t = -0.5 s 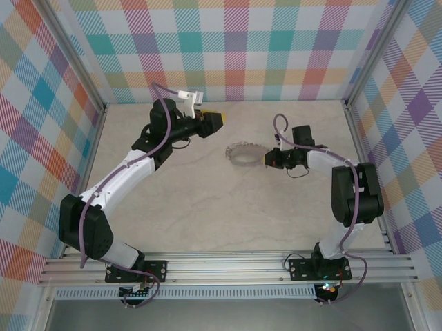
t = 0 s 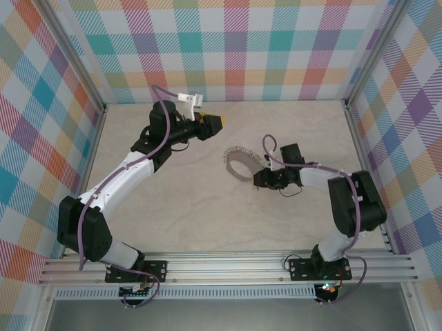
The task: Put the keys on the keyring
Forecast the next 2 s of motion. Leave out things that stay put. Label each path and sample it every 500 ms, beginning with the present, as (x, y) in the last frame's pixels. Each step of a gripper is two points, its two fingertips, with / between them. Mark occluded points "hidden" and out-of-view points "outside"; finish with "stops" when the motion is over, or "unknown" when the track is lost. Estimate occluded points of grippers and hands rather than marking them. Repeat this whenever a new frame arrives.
robot's left gripper: (216, 116)/(223, 118) (208, 118)/(225, 121) (159, 131)/(184, 134) (138, 172)/(162, 170) (141, 164)/(164, 162)
robot's right gripper: (253, 182)/(257, 183) (264, 146)/(283, 147) (298, 138)/(322, 145) (297, 163)/(320, 166) (293, 161)/(316, 161)

